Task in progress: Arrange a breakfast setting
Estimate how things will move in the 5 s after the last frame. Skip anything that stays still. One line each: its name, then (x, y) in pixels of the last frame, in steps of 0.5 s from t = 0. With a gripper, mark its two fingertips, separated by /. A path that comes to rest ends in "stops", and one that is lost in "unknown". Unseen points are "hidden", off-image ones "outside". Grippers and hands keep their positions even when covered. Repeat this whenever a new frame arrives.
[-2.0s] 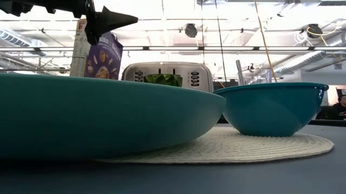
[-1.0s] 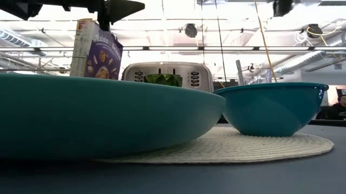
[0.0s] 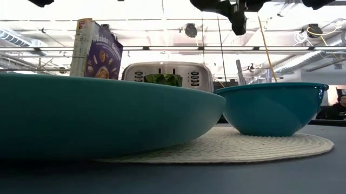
robot's left gripper: outside outside outside outside outside outside outside outside (190, 2)/outside (194, 0)/outside (196, 1)/outside

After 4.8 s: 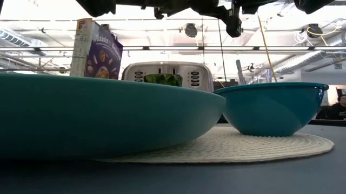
brown round pastry: (203, 1) (203, 1) (203, 1) (204, 1) (198, 1) (172, 5) (137, 26) (120, 62) hidden hidden hidden
robot's left gripper: (195, 2)/outside (196, 1)/outside (196, 1)/outside (196, 2)/outside (193, 1)/outside outside (129, 29)/(133, 16) (116, 65)/(121, 56) (102, 100)/(111, 92) (99, 109)/(113, 100) (103, 112)/(117, 102)
robot's right gripper: outside/(199, 14) outside/(199, 14) outside/(199, 15) outside/(199, 17) outside/(199, 9) outside/(213, 2) outside/(215, 6) stops

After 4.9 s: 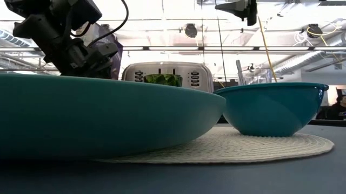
robot's left gripper: (103, 112)/(117, 102) (104, 112)/(118, 102) (102, 113)/(120, 101) (102, 113)/(122, 99) (102, 113)/(123, 97) (104, 110)/(125, 93) (108, 95)/(127, 75) (126, 69)/(140, 43) (135, 53)/(145, 25) stops
robot's right gripper: outside/(215, 8) outside/(215, 8) outside/(215, 8) outside/(215, 8) outside/(215, 8) outside/(215, 8) outside/(215, 8) outside/(215, 8) outside (228, 19)/(242, 28) (227, 44)/(243, 45)

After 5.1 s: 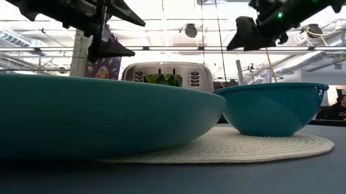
metal spoon: (244, 88) (244, 88) (244, 88) (244, 88) (244, 88) (244, 88) (245, 88) (245, 88) (244, 87) (242, 81) (238, 65)
robot's right gripper: (228, 49)/(244, 49) (236, 68)/(252, 68) (236, 66)/(251, 69) (229, 67)/(243, 70) (230, 68)/(241, 71) (231, 68)/(239, 70) (233, 68)/(237, 69) (234, 68)/(236, 69) (234, 68)/(236, 69) (229, 60)/(231, 61) (232, 42)/(234, 42)

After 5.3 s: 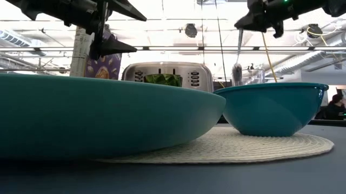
metal spoon: (238, 54) (226, 30) (216, 20) (212, 19) (211, 17) (213, 16) (211, 15) (207, 15) stops
robot's left gripper: (137, 50)/(146, 21) (137, 50)/(147, 16) (141, 35)/(149, 1) (165, 39)/(169, 6) (199, 32)/(202, 0) (202, 34)/(205, 14) (202, 33)/(203, 17) (202, 33)/(203, 16) (202, 30)/(203, 19) (202, 26)/(203, 24) (203, 24)/(203, 24)
robot's right gripper: (235, 28)/(237, 29) outside outside outside outside outside outside outside (222, 1)/outside stops

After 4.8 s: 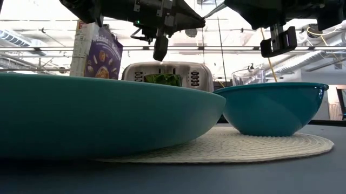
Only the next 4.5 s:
metal spoon: (206, 15) (207, 14) (207, 18) (208, 23) (209, 27) (210, 24) stops
robot's left gripper: (203, 24)/(203, 24) (203, 24)/(203, 23) (203, 24)/(203, 24) (202, 24)/(202, 24) (203, 20)/(203, 20) (204, 8)/(204, 8) (204, 7)/(204, 7) (204, 5)/(204, 5) stops
robot's right gripper: (223, 2)/outside (224, 4)/outside (227, 5)/outside outside outside (226, 4)/(224, 20) (213, 8)/(210, 26) (206, 22)/(204, 36) (204, 28)/(204, 30) (204, 28)/(204, 30)

